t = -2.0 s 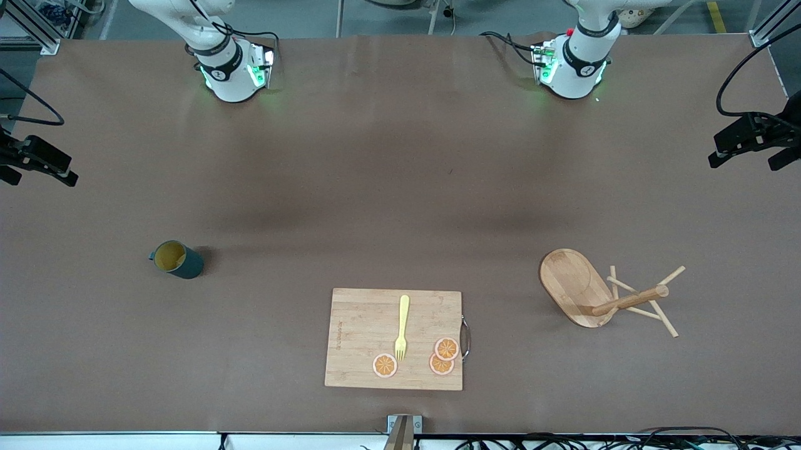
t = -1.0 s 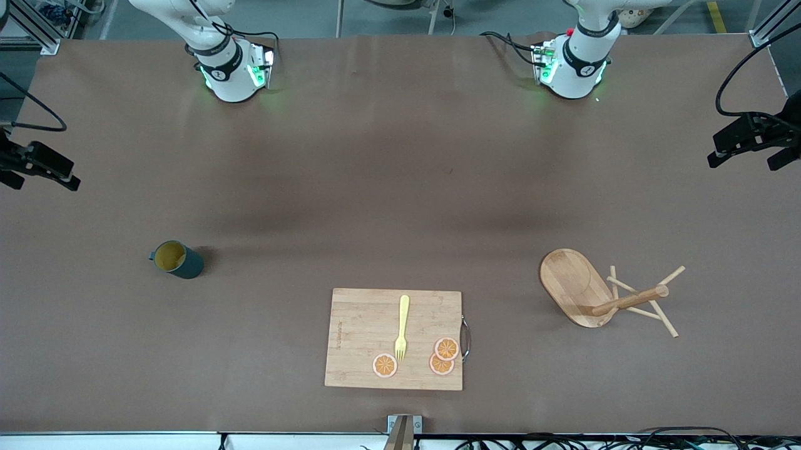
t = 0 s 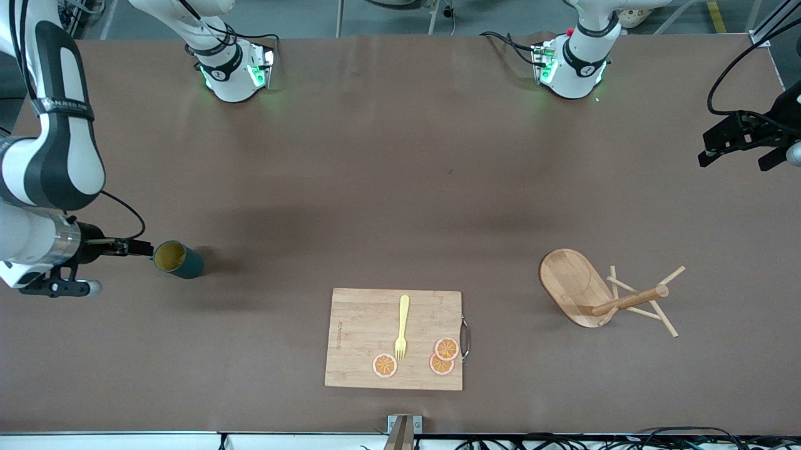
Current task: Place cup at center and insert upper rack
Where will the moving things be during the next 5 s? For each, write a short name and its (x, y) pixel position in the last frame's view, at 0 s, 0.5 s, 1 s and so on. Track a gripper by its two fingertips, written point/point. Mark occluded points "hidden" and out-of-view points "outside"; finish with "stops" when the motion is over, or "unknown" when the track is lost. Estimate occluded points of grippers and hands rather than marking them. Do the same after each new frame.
teal cup with yellow interior: (178, 259) (179, 260) (180, 260) (181, 260) (183, 260) (234, 259) (289, 259) (337, 245) (382, 227) (427, 208) (437, 204)
robot's left gripper: (702, 163)/(757, 167) (702, 163)/(758, 167) (702, 163)/(757, 167) (694, 162)/(750, 167) (694, 162)/(750, 167) (694, 162)/(750, 167) (690, 161)/(746, 167) (635, 156)/(685, 166) (574, 167)/(620, 173) (543, 185)/(588, 189) (528, 202)/(571, 203)
robot's right gripper: (109, 249)/(148, 250) (142, 254)/(178, 255) (163, 254)/(197, 254) (173, 254)/(202, 254) (189, 254)/(193, 254) (217, 265)/(218, 265) (293, 248)/(294, 248) (363, 213)/(365, 213) (407, 204)/(409, 204) (445, 192)/(447, 192) (447, 193)/(450, 193)

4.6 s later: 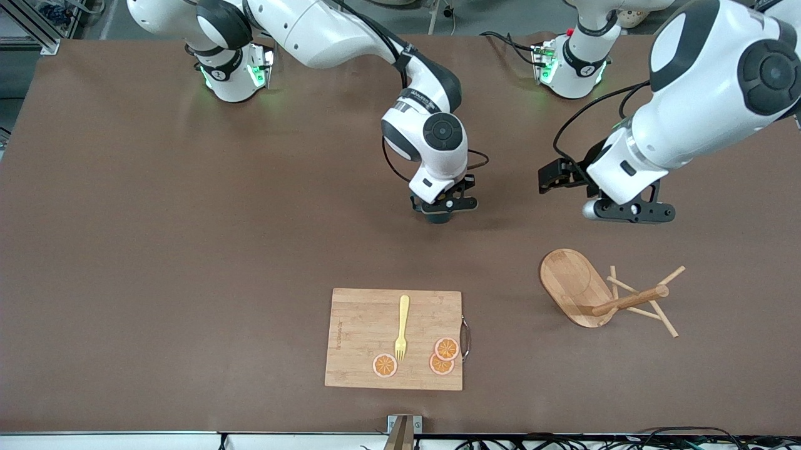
robot's left gripper: (541, 189)/(585, 192) (528, 203)/(570, 204) (523, 206)/(565, 206) (487, 202)/(528, 196) (415, 184)/(454, 175) (375, 176)/(411, 164) (371, 181)/(402, 166) (374, 187)/(401, 171) (377, 193)/(404, 179) (383, 198)/(410, 183) (383, 207)/(411, 194)
robot's right gripper: (448, 193)/(449, 193) (447, 194)/(452, 193) (423, 191)/(453, 187) (293, 220)/(339, 223) (129, 250)/(173, 264) outside/(47, 230) outside/(49, 199) (21, 182)/(73, 184) stops

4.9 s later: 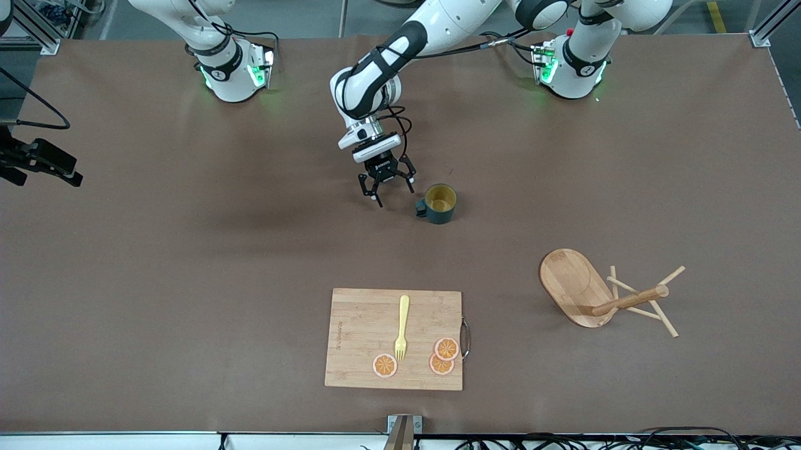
teal cup with yellow interior: (437, 204) (437, 204) (437, 204) (437, 204) (437, 204) (437, 204) (434, 204) (428, 208) (423, 212) (431, 205) (462, 210)
robot's left gripper: (383, 206)/(411, 192) (387, 214)/(416, 201) (393, 216)/(421, 203) (393, 217)/(422, 204) (392, 218)/(421, 206) (392, 221)/(421, 209) (396, 226)/(418, 217) (405, 226)/(411, 223) (406, 229)/(408, 228) (405, 220)/(406, 219) (428, 225)/(429, 224)

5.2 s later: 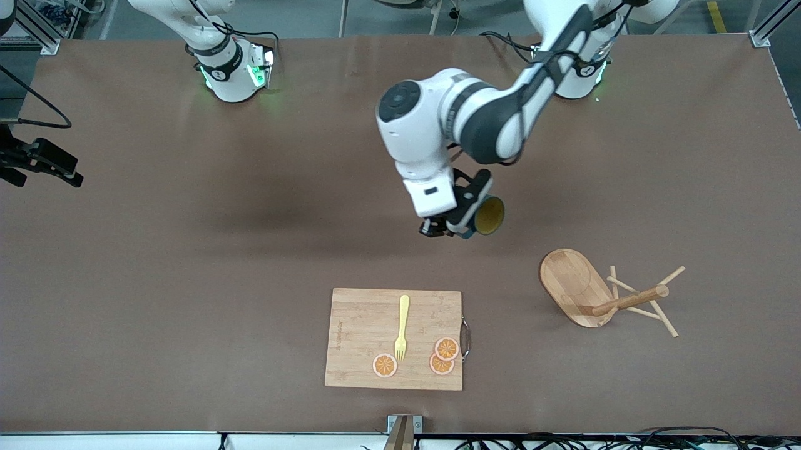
teal cup with yellow interior: (483, 215) hidden (548, 226) (559, 234) (569, 243) (579, 251) (587, 259) (592, 265) (598, 270) (603, 273) (606, 276)
robot's left gripper: (449, 233)/(450, 232) (483, 242)/(484, 240) (528, 256)/(529, 254) (547, 261)/(547, 259) (565, 264)/(565, 262) (579, 276)/(579, 274) (582, 293)/(582, 291) (592, 299)/(592, 297) (599, 301)/(599, 299) (604, 303)/(603, 300) (608, 306)/(607, 303)

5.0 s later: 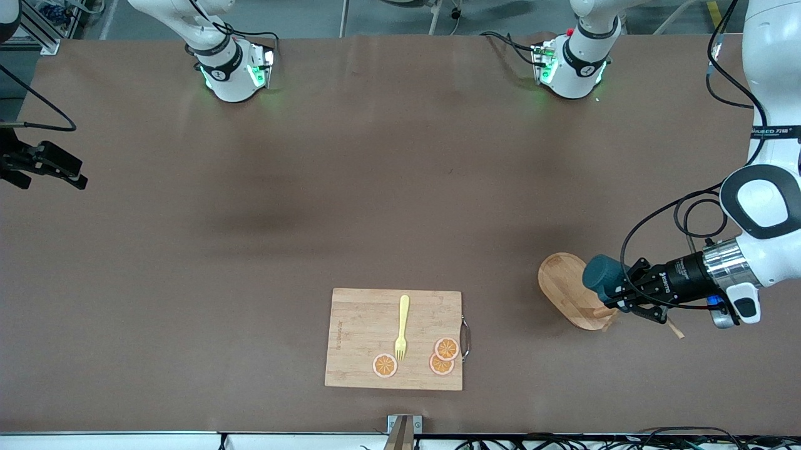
robot's left gripper: (607, 306)/(607, 303) (610, 317)/(606, 293) (622, 322)/(614, 283) (636, 318)/(631, 280) (655, 305)/(665, 273) (658, 269)/(694, 257) (694, 224)/(742, 221) (706, 193)/(760, 193) (697, 190)/(751, 193) (698, 194)/(752, 196) (706, 197)/(762, 200)

